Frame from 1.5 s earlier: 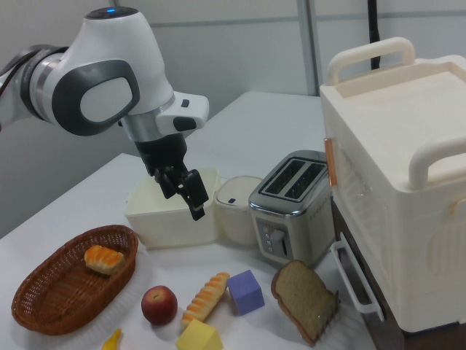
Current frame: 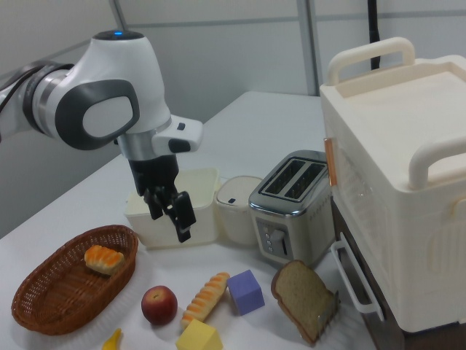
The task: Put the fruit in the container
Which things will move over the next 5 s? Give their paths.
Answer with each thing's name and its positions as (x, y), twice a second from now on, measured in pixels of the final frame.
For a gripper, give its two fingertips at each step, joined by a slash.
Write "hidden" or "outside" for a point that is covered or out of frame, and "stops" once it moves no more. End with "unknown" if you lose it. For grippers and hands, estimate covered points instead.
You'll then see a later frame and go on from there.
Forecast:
red apple: (159, 305) (159, 305) (159, 305) (159, 305) (159, 305) (159, 305) (159, 305) (160, 305) (161, 304) (165, 296) (171, 242)
gripper: (185, 238)/(160, 218) (156, 276)/(134, 253) (155, 282)/(132, 261) (155, 282)/(132, 262) (157, 284)/(134, 264) (157, 288)/(139, 266) (162, 302)/(148, 280) (162, 309)/(149, 286) (165, 317)/(152, 296) (166, 315)/(154, 297) (184, 244)/(171, 227)

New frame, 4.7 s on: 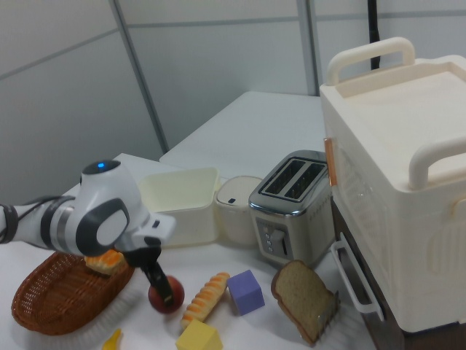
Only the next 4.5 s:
red apple: (166, 294) (173, 220) (171, 201) (169, 185) (171, 187) (174, 198) (175, 204) stops
gripper: (169, 304)/(157, 286) (179, 226)/(165, 211) (172, 193)/(154, 181) (177, 183)/(157, 176) (179, 192)/(160, 187) (181, 202)/(162, 197) (183, 210)/(164, 205) (185, 208)/(162, 204) (192, 192)/(171, 184) (173, 187)/(147, 174)

